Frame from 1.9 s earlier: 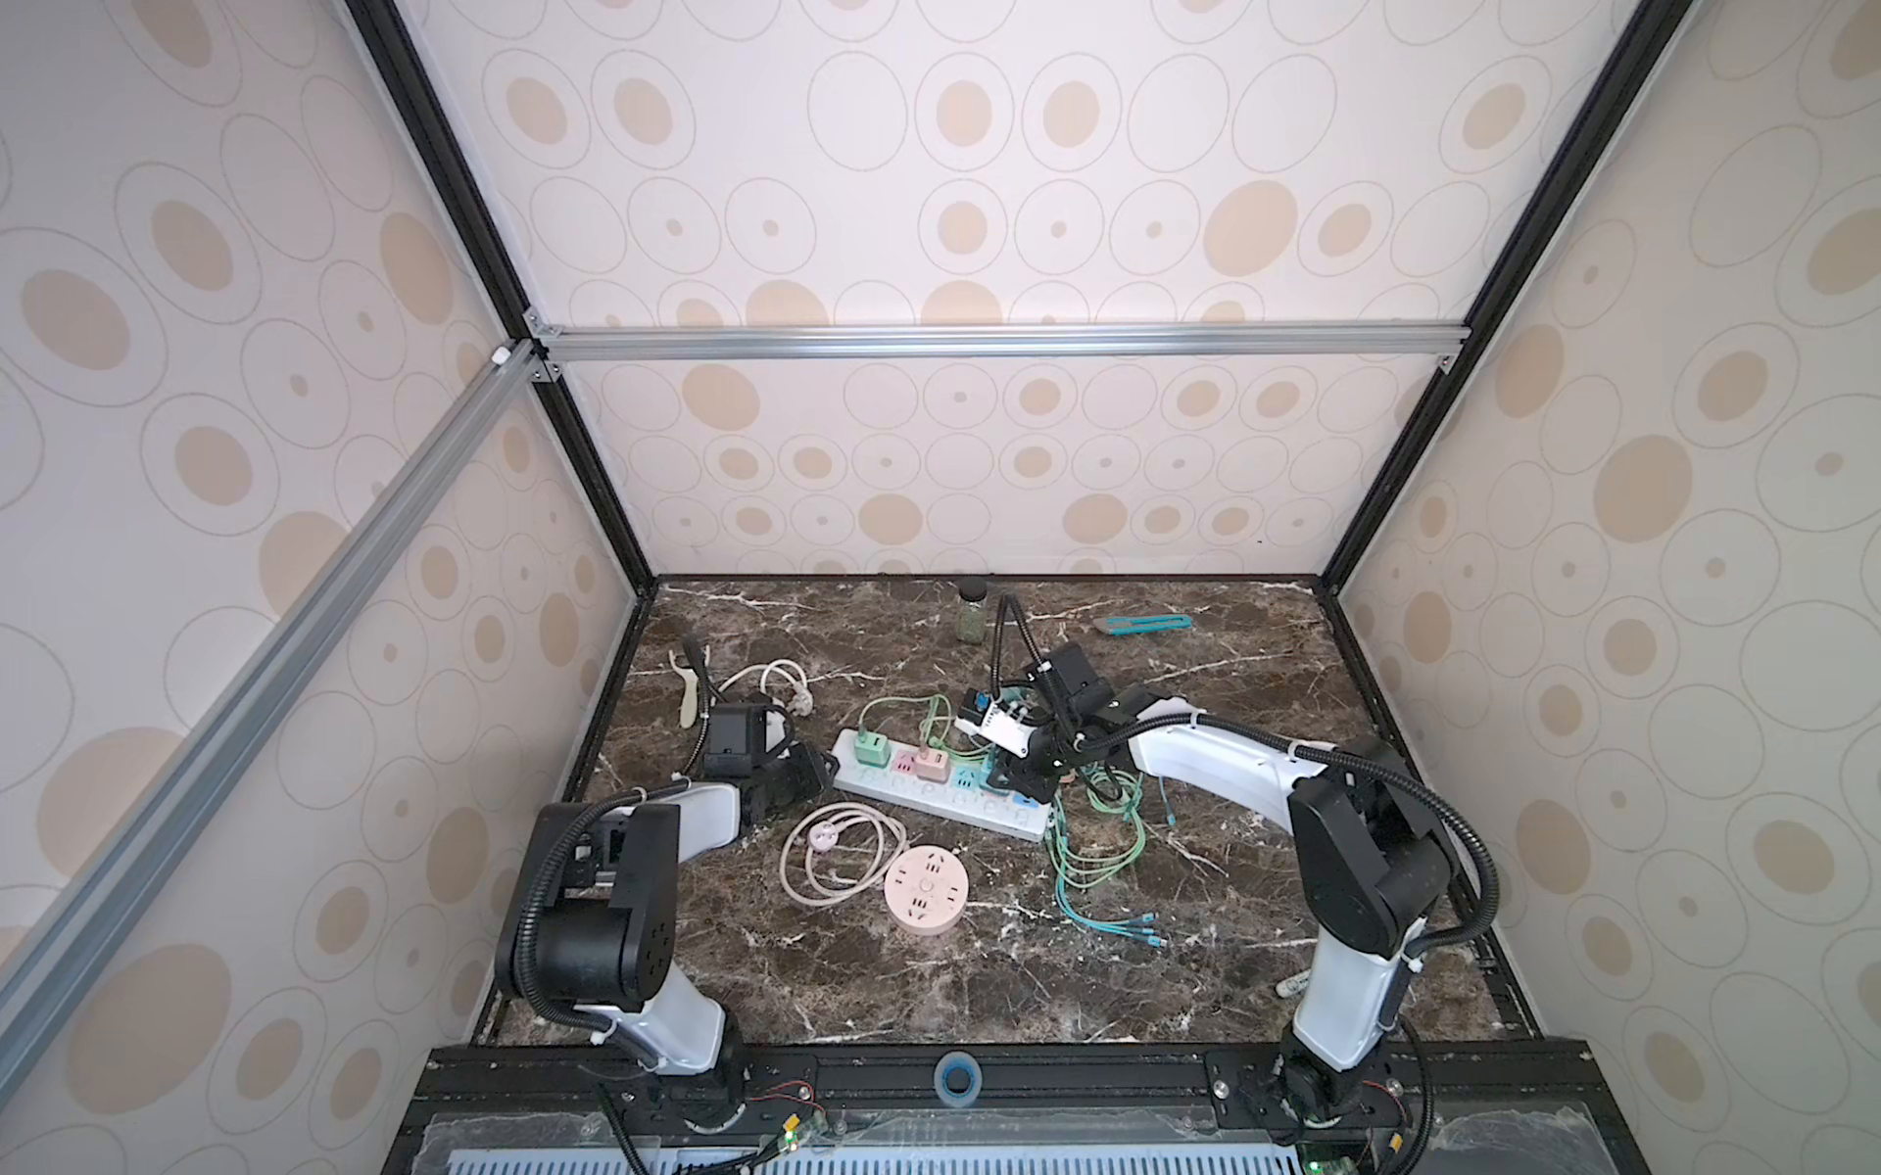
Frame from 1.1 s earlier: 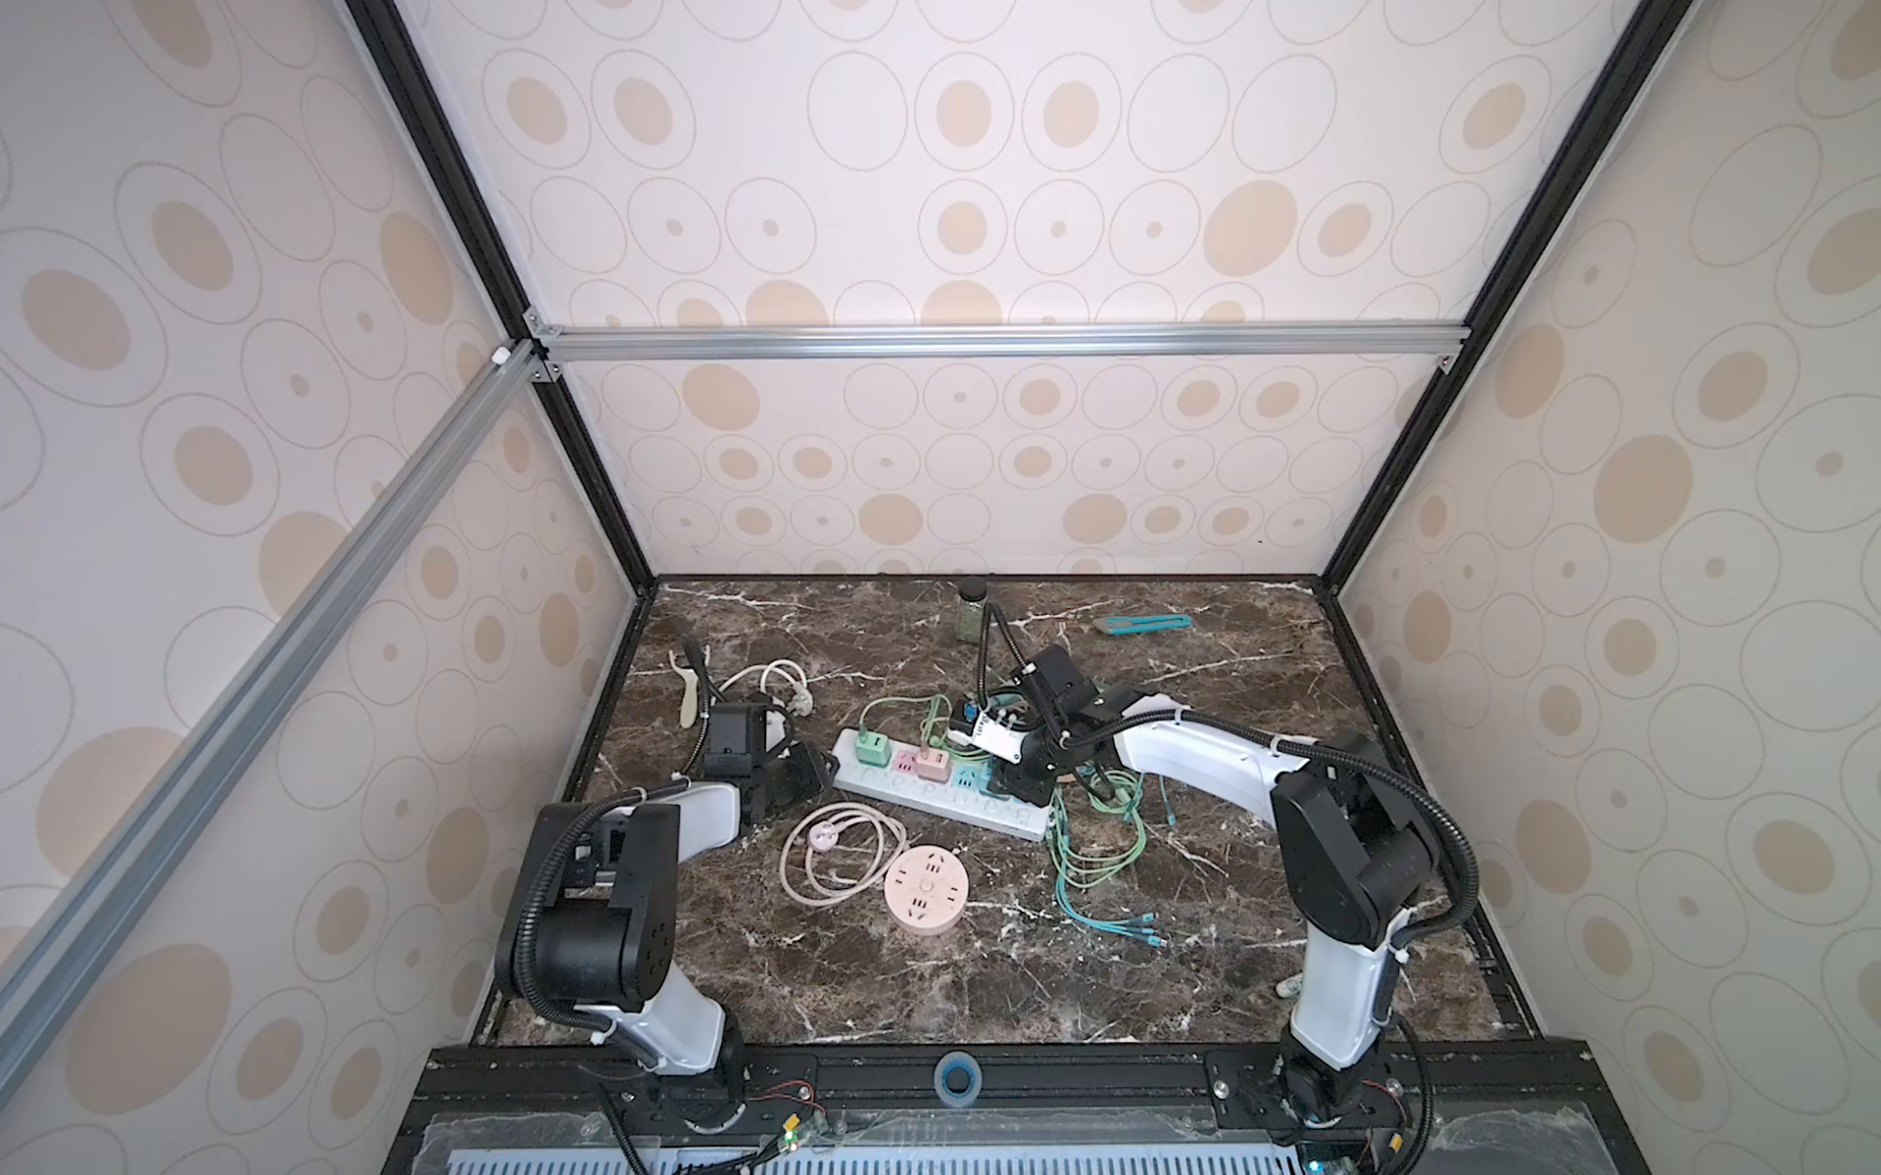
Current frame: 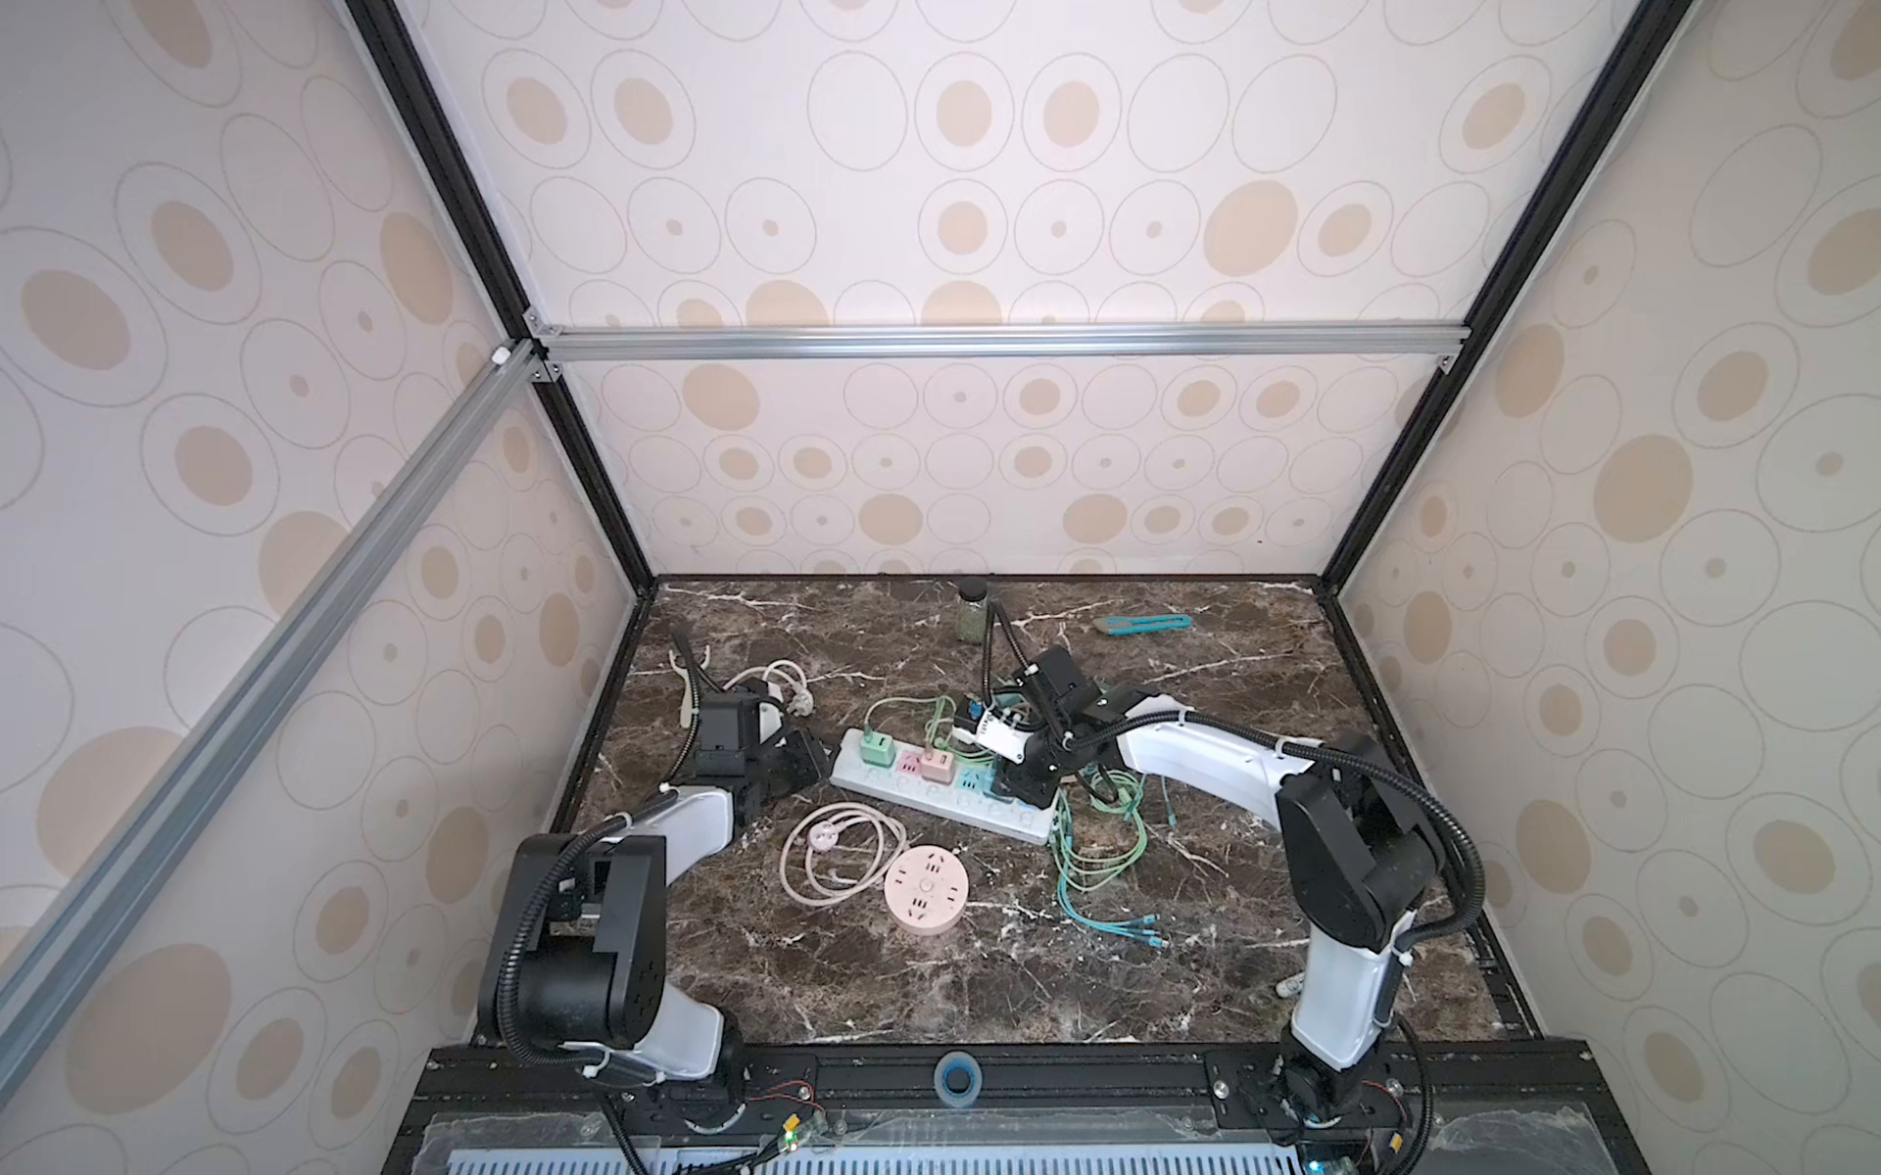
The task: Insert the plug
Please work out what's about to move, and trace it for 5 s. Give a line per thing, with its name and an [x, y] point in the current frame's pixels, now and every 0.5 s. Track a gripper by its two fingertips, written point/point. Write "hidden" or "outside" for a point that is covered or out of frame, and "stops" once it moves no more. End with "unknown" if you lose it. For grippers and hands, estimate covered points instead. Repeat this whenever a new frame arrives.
green charger plug: hidden hidden hidden hidden [1087, 702] [1087, 702] [1087, 702] [1087, 699] [1085, 682] [1133, 593] [1193, 502]
teal cable: [1099, 831] [1105, 828] [1105, 828] [1105, 828] [1105, 828] [1105, 828] [1105, 828] [1106, 828] [1108, 828] [1121, 800] [1137, 770]
robot's left gripper: [817, 758]/[839, 746] [810, 745]/[834, 731] [803, 737]/[829, 723] [790, 730]/[830, 713] [786, 732]/[829, 716] [783, 733]/[828, 719] [783, 735]/[828, 721] [779, 738]/[825, 724] [778, 737]/[824, 724] [785, 734]/[830, 722] [789, 722]/[833, 711]
robot's right gripper: [996, 788]/[1002, 773] [1003, 785]/[1019, 757] [1023, 784]/[1045, 748] [1075, 667]/[1118, 651] [1089, 681]/[1134, 683] [1076, 701]/[1117, 707] [1066, 703]/[1104, 710] [1066, 698]/[1097, 702] [1077, 702]/[1101, 703] [1125, 592]/[1154, 588] [1177, 521]/[1211, 514]

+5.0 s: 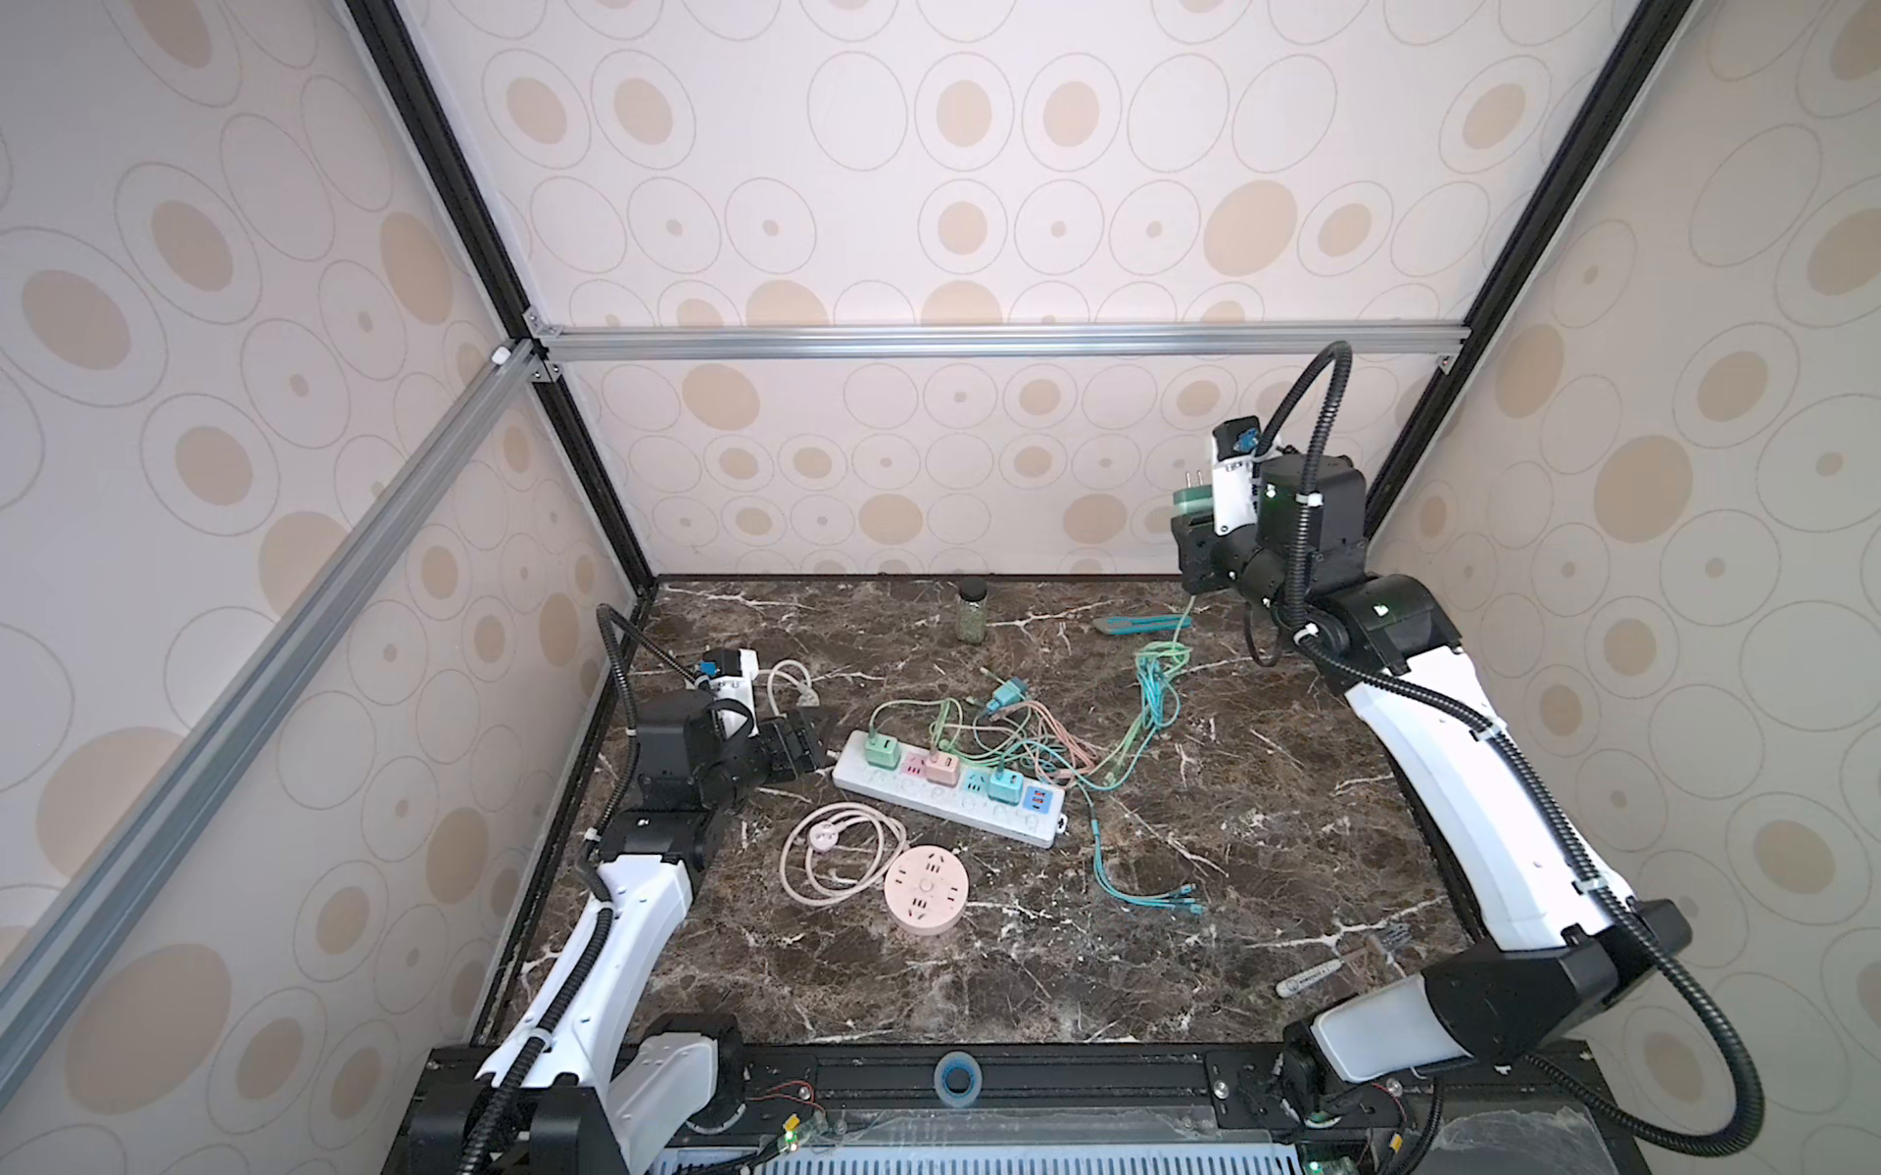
green charger plug: [1193, 502] [1228, 461] [1190, 473] [1143, 602] [1083, 672] [1032, 718] [1004, 740] [986, 750] [979, 752] [976, 749] [976, 733]
teal cable: [1137, 770] [1155, 861] stops
robot's left gripper: [789, 722]/[833, 711] [792, 719]/[836, 710] [805, 706]/[845, 701] [825, 691]/[861, 692] [869, 702]/[897, 715] [936, 737]/[959, 752] [951, 744]/[971, 755] [956, 746]/[972, 753] [956, 749]/[974, 753] [961, 747]/[971, 749] [958, 733]/[967, 735]
robot's right gripper: [1177, 521]/[1210, 514] [1205, 480]/[1242, 471] [1170, 496]/[1201, 481] [1129, 624]/[1150, 603] [1080, 697]/[1097, 670] [1025, 741]/[1038, 711] [997, 765]/[1007, 732] [974, 773]/[983, 739] [974, 764]/[983, 729] [971, 760]/[981, 725] [968, 753]/[985, 712]

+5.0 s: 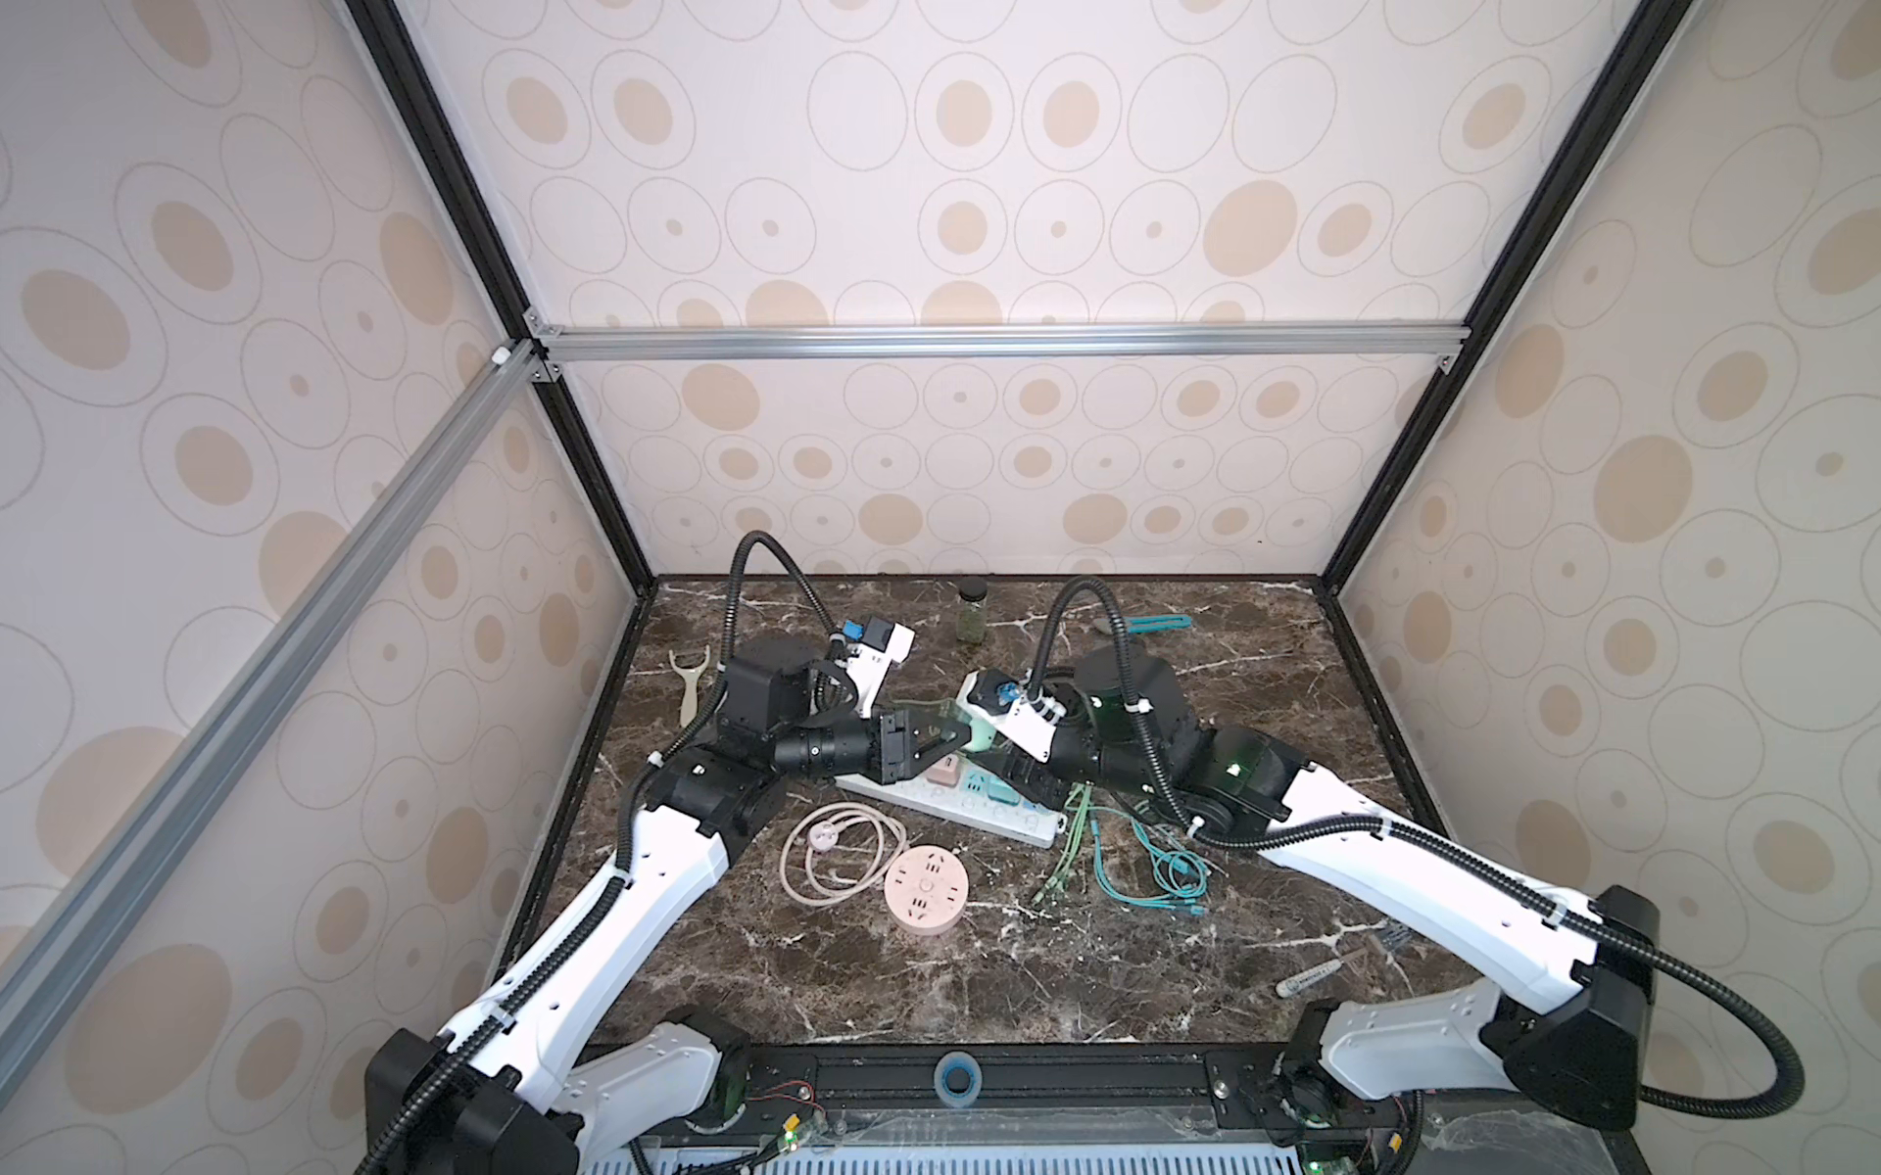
green charger plug: [976, 731] [964, 679] [959, 663] [932, 640] [937, 632] [932, 645] [928, 654] [927, 661] [943, 680] [974, 716] [999, 767]
robot's left gripper: [957, 732]/[966, 733] [945, 685]/[956, 688] [943, 668]/[951, 672] [914, 647]/[925, 651] [919, 639]/[928, 643] [916, 657]/[923, 663] [915, 672]/[921, 680] [917, 675]/[922, 684] [913, 690]/[926, 701] [874, 729]/[903, 732] [848, 790]/[880, 783]
robot's right gripper: [971, 753]/[989, 710] [1034, 701]/[1063, 672] [991, 693]/[994, 678] [988, 709]/[994, 684] [937, 721]/[942, 698] [936, 691]/[937, 666] [937, 671]/[937, 652] [934, 667]/[933, 655] [944, 686]/[946, 675] [975, 713]/[982, 700] [1003, 764]/[1013, 751]

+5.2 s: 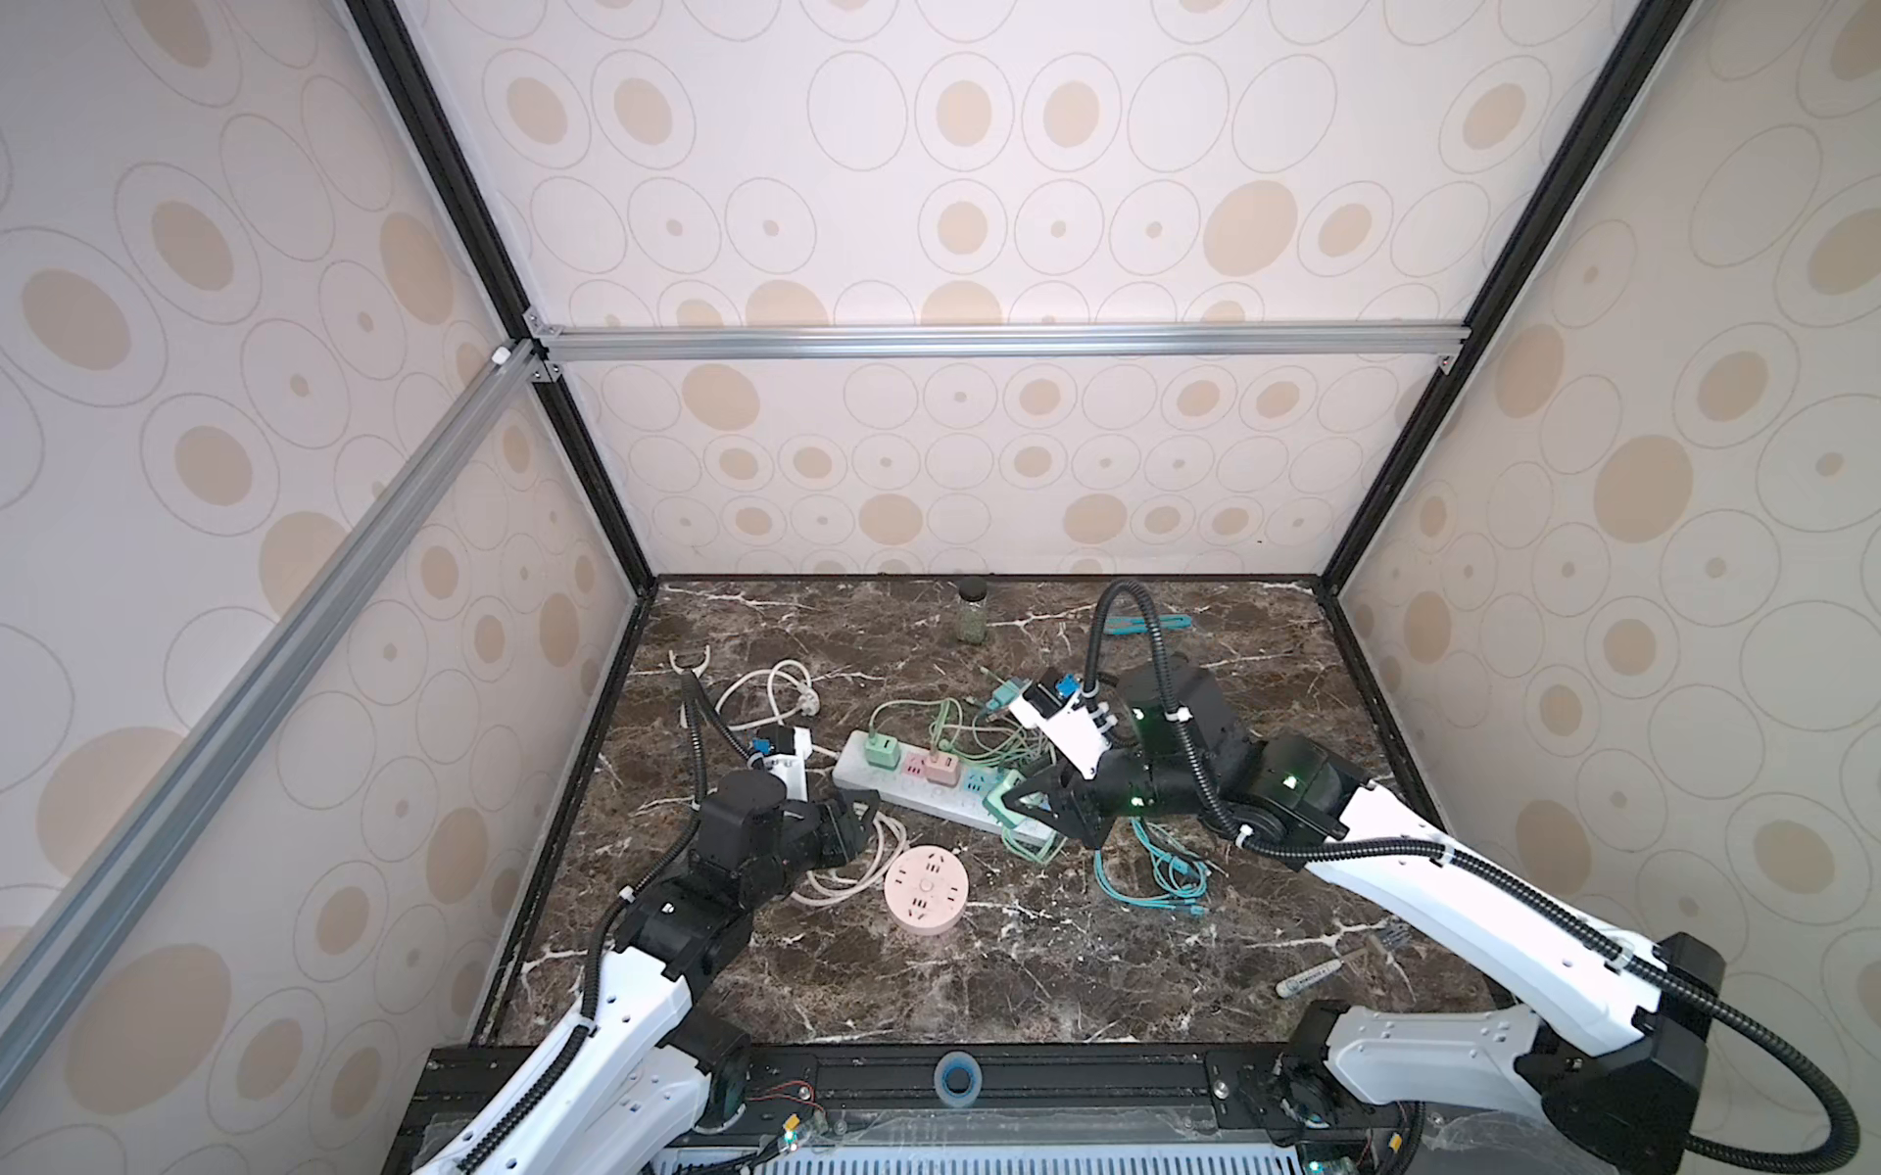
green charger plug: [1005, 790] [983, 834] [987, 827] [1059, 796] [1164, 761] [1111, 814] [1095, 807] [1028, 835] [975, 848] [937, 846] [942, 855]
robot's left gripper: [847, 803]/[877, 795] [852, 855]/[879, 845] [864, 865]/[889, 855] [867, 865]/[892, 855] [869, 867]/[894, 857] [868, 869]/[893, 860] stops
robot's right gripper: [1006, 795]/[1016, 780] [985, 858]/[994, 843] [969, 853]/[978, 839] [1069, 801]/[1080, 787] [1156, 759]/[1172, 747] [1107, 812]/[1121, 803] [1093, 803]/[1105, 794] [1027, 816]/[1036, 809] [971, 844]/[980, 832] [934, 839]/[941, 825] [936, 855]/[941, 840]

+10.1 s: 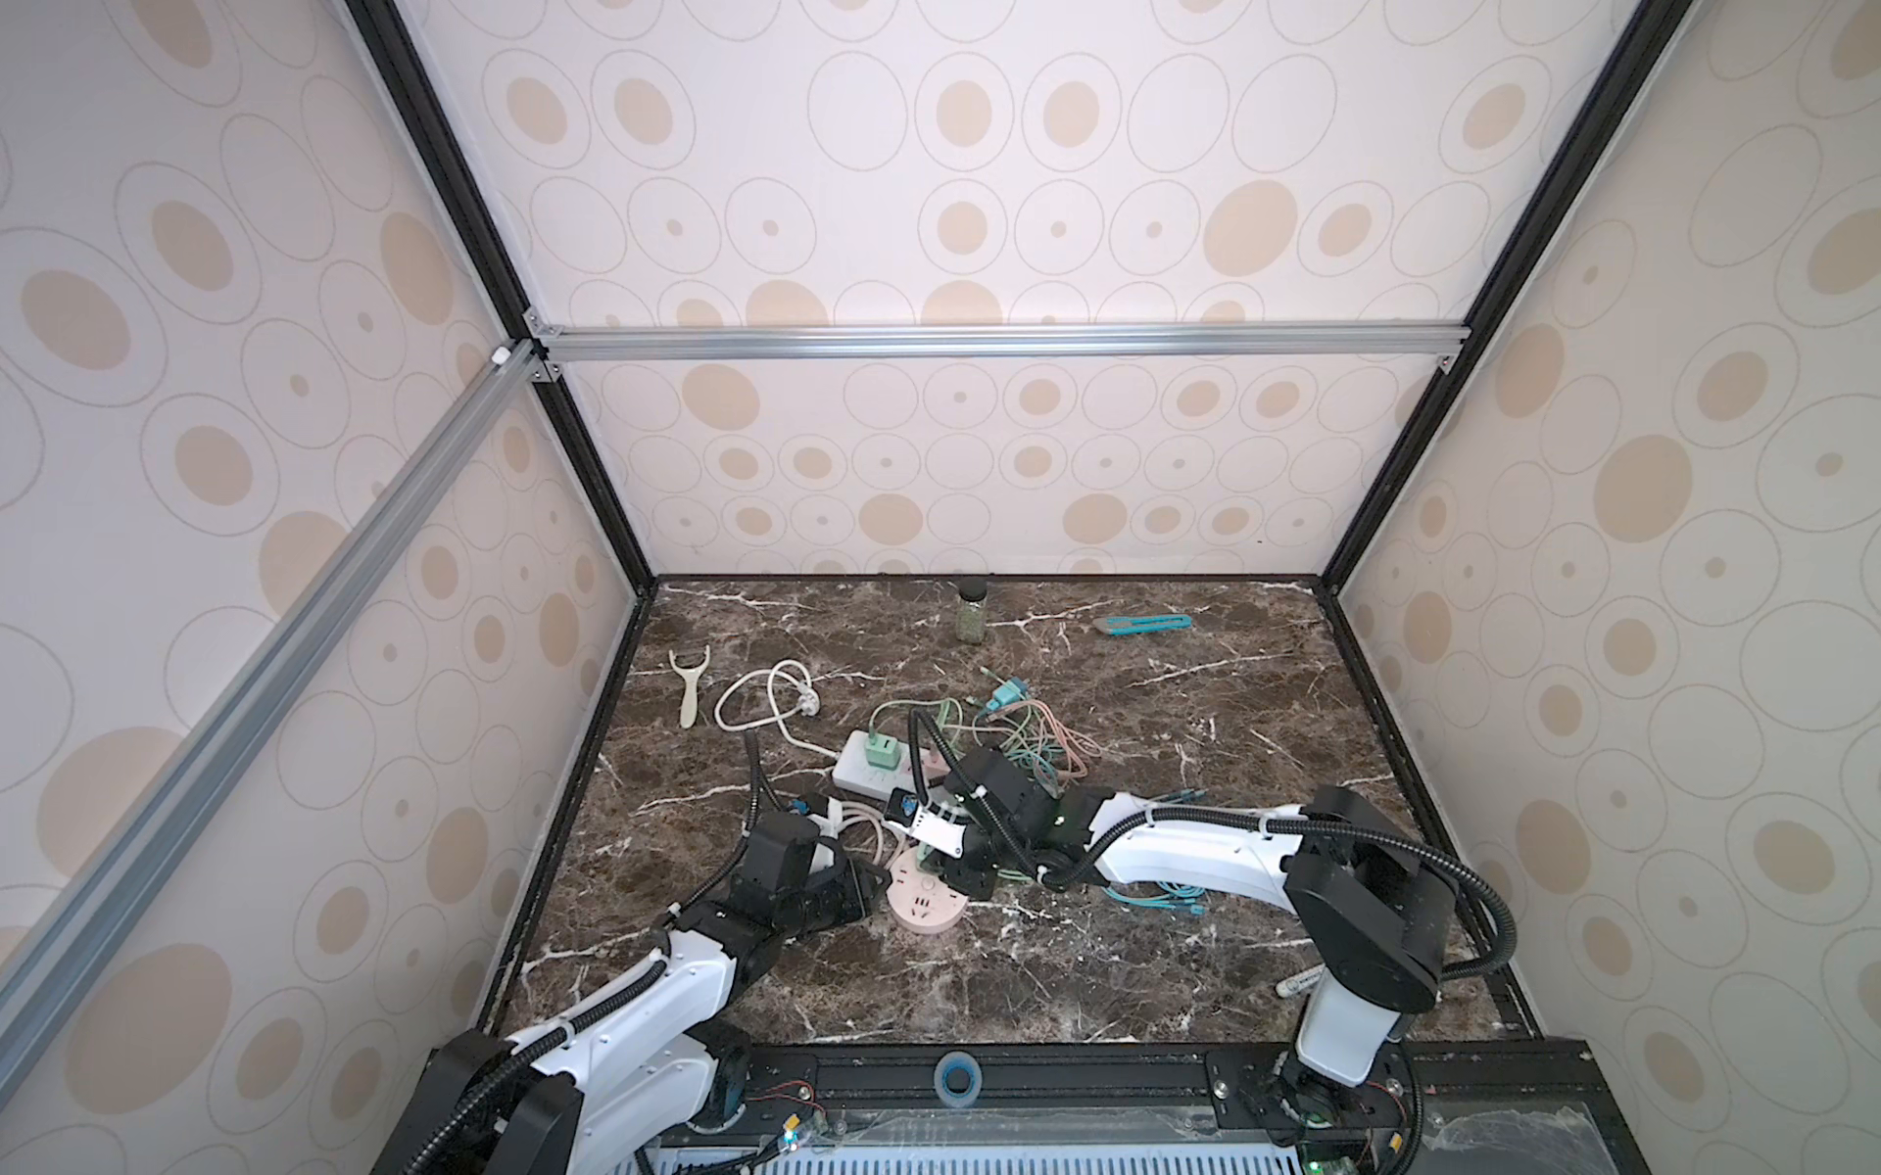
robot's left gripper: [881, 883]/[892, 879] [881, 883]/[892, 878] [879, 879]/[890, 875] [879, 878]/[890, 873] [879, 857]/[897, 851] [869, 848]/[896, 839] [861, 842]/[893, 833] stops
robot's right gripper: [929, 865]/[934, 848] [929, 864]/[934, 847] [940, 869]/[947, 851] [954, 885]/[966, 856] [970, 862]/[985, 822] [1026, 747]/[1051, 723] [1044, 673]/[1077, 666] [1019, 664]/[1048, 661] [1011, 672]/[1041, 673] [1005, 679]/[1036, 682] [988, 689]/[1019, 691]

